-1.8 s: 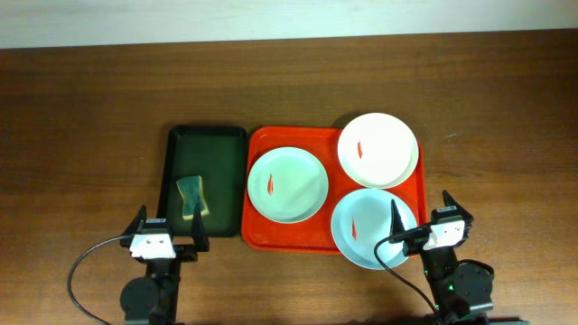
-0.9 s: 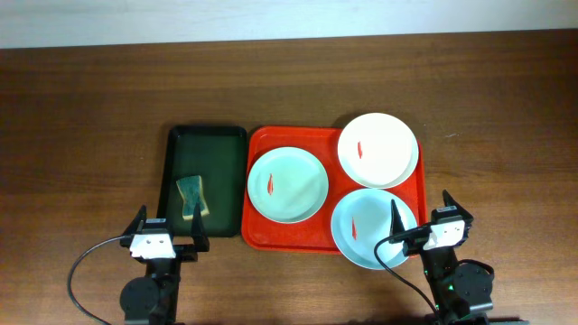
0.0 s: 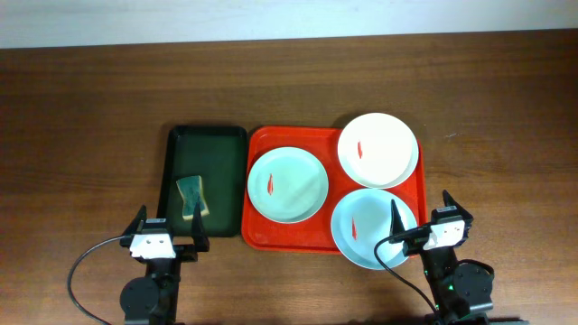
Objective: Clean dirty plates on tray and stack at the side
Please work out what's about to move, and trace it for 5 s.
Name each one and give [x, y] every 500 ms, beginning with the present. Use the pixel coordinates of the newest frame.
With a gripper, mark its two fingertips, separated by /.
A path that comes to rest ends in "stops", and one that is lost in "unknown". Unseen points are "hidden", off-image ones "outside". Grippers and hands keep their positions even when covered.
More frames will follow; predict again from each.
green and yellow sponge: [192, 197] [192, 197] [192, 197] [192, 197] [192, 197] [192, 197] [192, 197] [192, 197] [192, 197] [197, 195] [204, 191]
robot's left gripper: [146, 207]/[194, 205] [146, 207]/[195, 205] [159, 207]/[208, 214] [143, 177]/[198, 185] [173, 175]/[212, 173] [186, 186]/[199, 185] [185, 189]/[199, 187] [180, 189]/[196, 186] [184, 199]/[196, 197] [186, 201]/[196, 199] [196, 200]/[196, 200]
robot's right gripper: [394, 201]/[442, 193] [394, 201]/[442, 193] [394, 204]/[440, 198] [411, 189]/[465, 178] [344, 159]/[355, 161] [318, 174]/[334, 174] [323, 183]/[332, 184] [341, 189]/[341, 190] [333, 184]/[336, 185] [331, 183]/[337, 184] [316, 185]/[338, 188]

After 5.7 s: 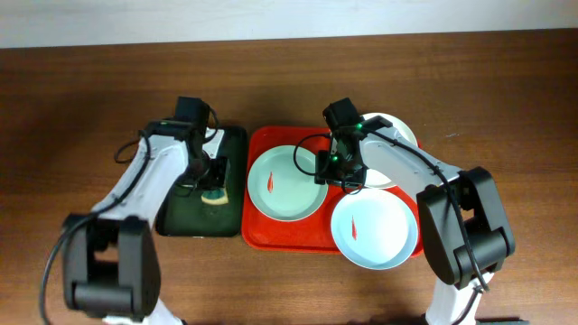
green and yellow sponge: [214, 186] [212, 179] [206, 171] [206, 173] [226, 178] [257, 182] [268, 185] [271, 186] [265, 183] [273, 179] [276, 174]
robot's left gripper: [217, 184]/[217, 184] [217, 187]/[217, 187] [205, 164]/[205, 164] [205, 165]/[205, 165] [222, 161]/[222, 161] [265, 182]/[265, 182] [269, 183]/[269, 183] [276, 183]/[276, 183] [266, 181]/[266, 181] [269, 168]/[269, 168] [273, 179]/[273, 179]
robot's right gripper: [316, 182]/[334, 184] [321, 183]/[330, 184] [323, 188]/[334, 189] stops

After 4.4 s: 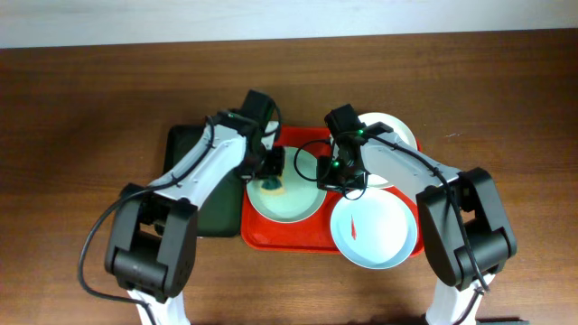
green and yellow sponge: [272, 180] [275, 175] [279, 171] [276, 175] [274, 180] [273, 182] [278, 179] [275, 183] [272, 187] [247, 186] [197, 196]
robot's left gripper: [274, 176]/[274, 176] [268, 178]/[268, 178] [283, 169]/[283, 169] [275, 175]/[275, 175] [286, 177]/[286, 177] [278, 182]/[278, 182] [275, 177]/[275, 177] [287, 189]/[287, 189] [275, 186]/[275, 186] [247, 182]/[247, 182] [194, 191]/[194, 191]

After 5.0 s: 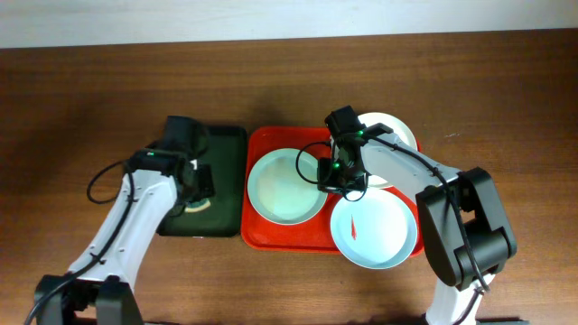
pale green plate: [287, 186] [290, 185] [293, 183] [288, 176] [251, 146] [215, 127] [201, 119] [201, 117] [201, 119] [201, 121] [220, 135]
robot's left gripper: [194, 191]/[194, 191] [203, 196]/[203, 195] [153, 161]/[199, 148] [134, 165]/[183, 148] stops
robot's right gripper: [325, 191]/[325, 191] [325, 191]/[325, 191] [320, 192]/[330, 193] [334, 174]/[334, 174] [308, 131]/[308, 131] [258, 123]/[258, 123] [237, 105]/[237, 105] [233, 108]/[233, 108] [233, 108]/[233, 108] [234, 109]/[234, 109] [260, 123]/[260, 123]

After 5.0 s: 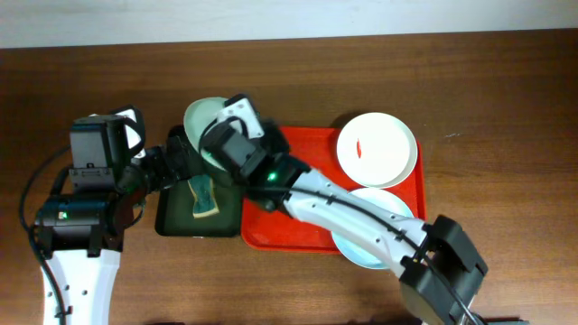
pale green plate: [220, 135] [239, 134] [335, 150] [430, 167] [468, 175] stops
robot's right gripper: [260, 123]/[260, 123] [284, 129]/[284, 129] [411, 141]/[411, 141] [503, 192]/[503, 193] [477, 200]/[486, 216] [367, 174]/[385, 177] [315, 197]/[353, 191] stops

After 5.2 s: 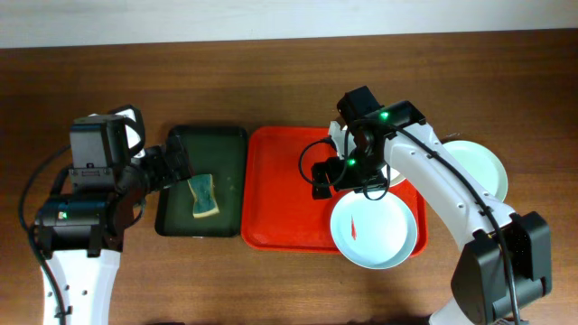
light blue plate: [374, 228] [374, 228] [374, 228] [341, 216] [299, 200] [299, 201] [300, 201] [300, 201] [297, 201] [303, 199] [306, 199]
robot's right gripper: [315, 197]/[353, 191] [314, 183]/[346, 178] [398, 223]/[424, 227] [410, 245]/[410, 246] [339, 209]/[339, 209] [330, 191]/[355, 197] [323, 192]/[344, 192] [330, 190]/[344, 190] [336, 196]/[336, 196] [340, 203]/[348, 205] [346, 202]/[347, 202]

